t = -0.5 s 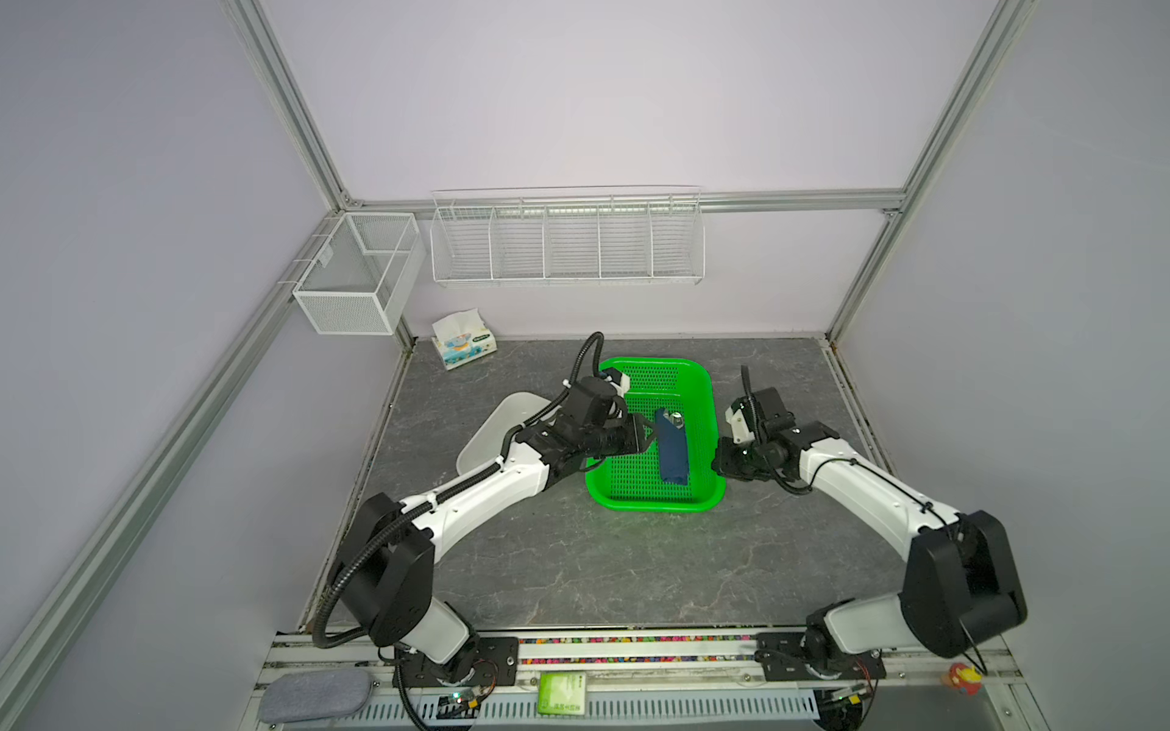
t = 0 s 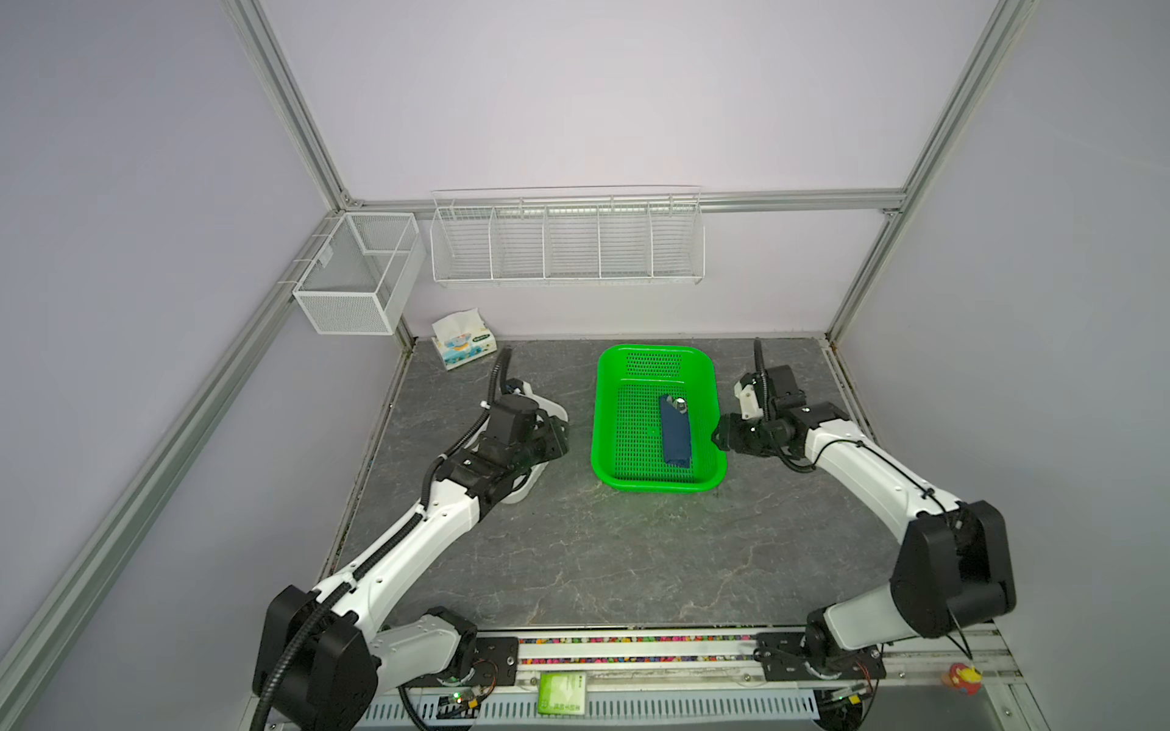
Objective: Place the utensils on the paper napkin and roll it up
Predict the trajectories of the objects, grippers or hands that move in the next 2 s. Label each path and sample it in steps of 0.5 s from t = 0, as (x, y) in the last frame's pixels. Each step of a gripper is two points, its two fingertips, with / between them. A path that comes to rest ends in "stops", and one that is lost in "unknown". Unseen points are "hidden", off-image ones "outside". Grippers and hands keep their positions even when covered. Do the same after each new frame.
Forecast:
left gripper: (567, 428)/(565, 450) (468, 431)/(477, 448) (445, 414)/(473, 432) stops
right gripper: (713, 440)/(718, 431) (781, 461)/(788, 448) (771, 449)/(801, 426) (765, 439)/(798, 417) (770, 433)/(803, 413)

